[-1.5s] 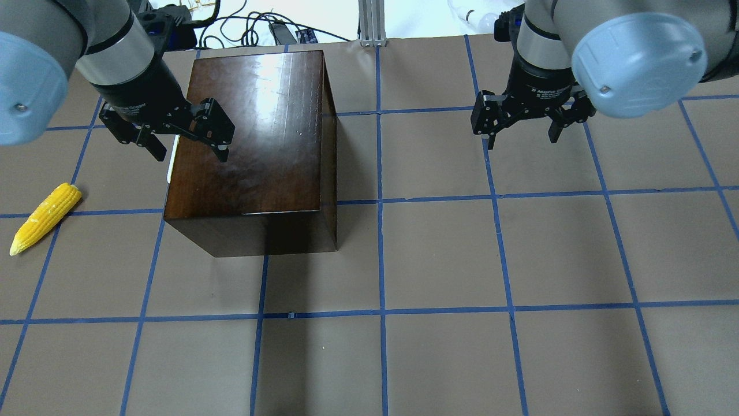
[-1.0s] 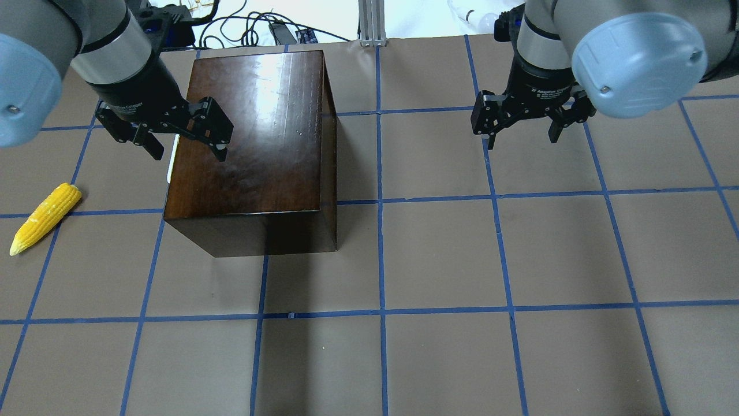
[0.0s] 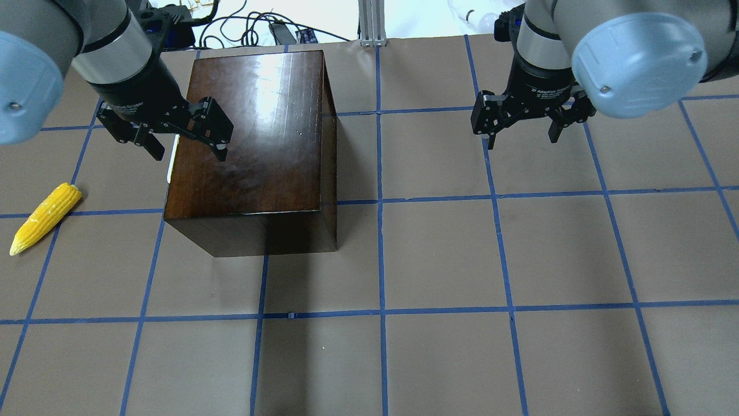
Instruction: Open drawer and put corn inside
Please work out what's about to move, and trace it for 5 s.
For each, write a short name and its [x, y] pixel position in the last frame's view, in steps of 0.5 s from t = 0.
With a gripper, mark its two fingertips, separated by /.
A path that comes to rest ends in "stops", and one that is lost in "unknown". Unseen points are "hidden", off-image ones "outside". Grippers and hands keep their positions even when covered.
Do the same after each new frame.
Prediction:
robot's left gripper: [165, 156]/[223, 156] [164, 154]/[222, 154] [136, 148]/[194, 145] [67, 142]/[123, 139] [42, 145]/[94, 144] [64, 140]/[107, 140] [84, 143]/[121, 140] [114, 146]/[145, 139] [136, 150]/[163, 140] [146, 156]/[172, 145] [156, 158]/[181, 146]

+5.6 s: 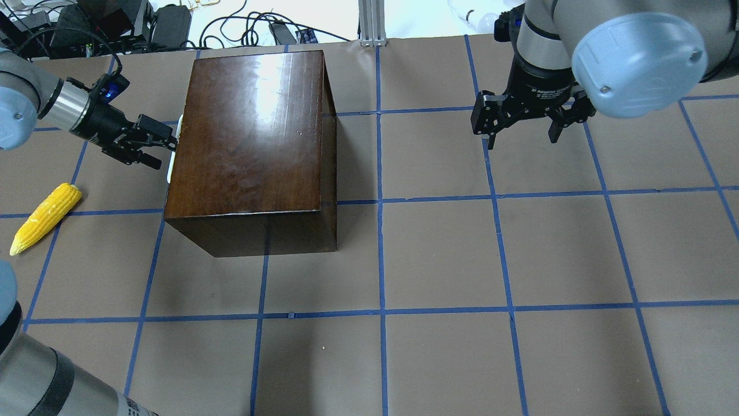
wooden drawer with white handle: [242, 153] [242, 153] [242, 153] [241, 153] [236, 153] [229, 153] [223, 153] [217, 153] [213, 154] [209, 154] [204, 154]
robot's left gripper: [162, 165]/[186, 152] [165, 169]/[188, 156] [167, 172]/[190, 158] [165, 170]/[188, 157] [161, 169]/[185, 156] [154, 168]/[177, 155] [145, 170]/[168, 155] [139, 171]/[162, 156] [135, 170]/[158, 155] [128, 167]/[152, 153] [123, 168]/[147, 154]

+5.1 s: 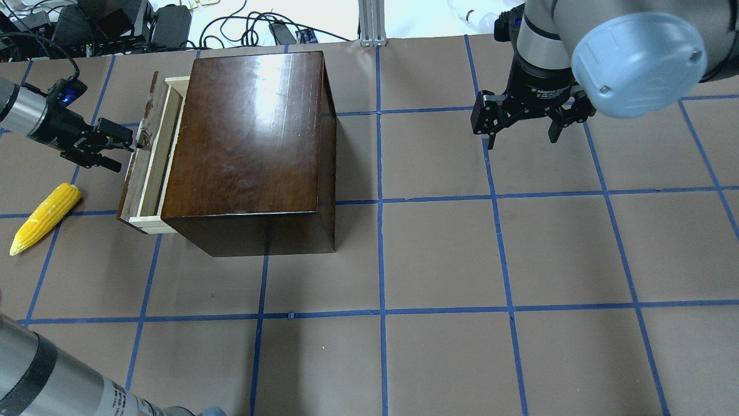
wooden drawer with white handle: [202, 154] [194, 155] [188, 155] stops
robot's left gripper: [122, 168]/[147, 154] [113, 171]/[137, 157] [107, 173]/[131, 158] [100, 171]/[125, 157] [92, 168]/[118, 153] [53, 160]/[85, 149] [14, 173]/[44, 178] [15, 180]/[37, 197] [23, 194]/[45, 216] [22, 202]/[42, 225] [32, 209]/[51, 231]

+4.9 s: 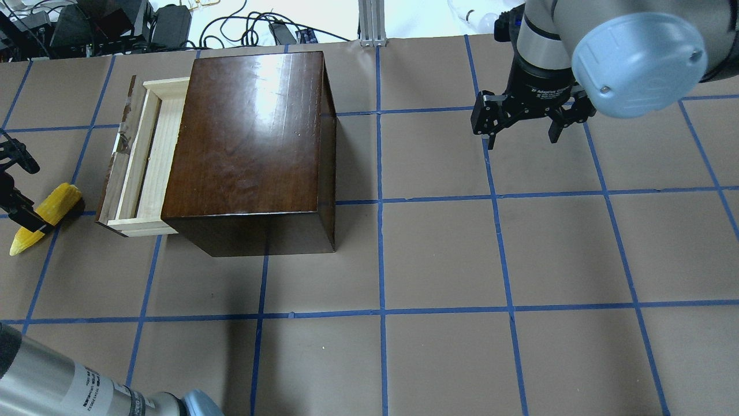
yellow corn cob: [46, 217] [46, 218] [47, 219] [35, 207] [23, 179] [23, 138] [63, 115] [103, 118] [133, 132] [149, 141] [152, 147]
robot's left gripper: [30, 207]/[49, 230] [36, 210]/[54, 232] [40, 214]/[54, 232] [36, 210]/[44, 220] [10, 178]/[21, 187] [12, 138]/[22, 142] [57, 113]/[68, 114] [116, 123]/[127, 122] [136, 138]/[146, 138] [147, 145]/[156, 144] [154, 150]/[162, 149]

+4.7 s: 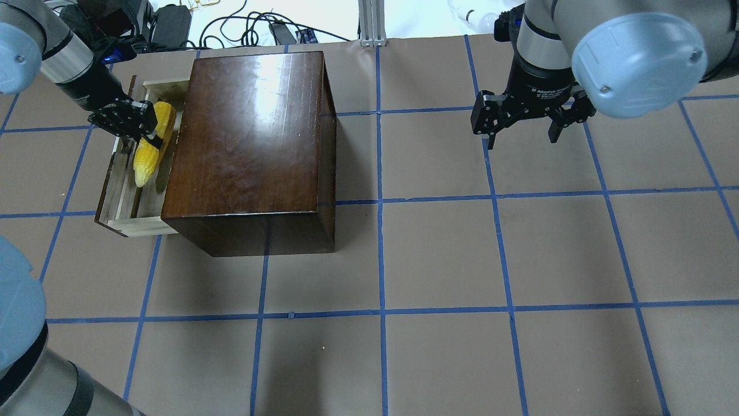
robot's left gripper: [151, 147]/[160, 146] [151, 151]/[166, 150] [139, 141]/[174, 135] [126, 130]/[163, 125] [122, 117]/[165, 116] [171, 111]/[221, 111] [194, 133]/[245, 136] [187, 151]/[240, 154] [184, 156]/[238, 158] stops

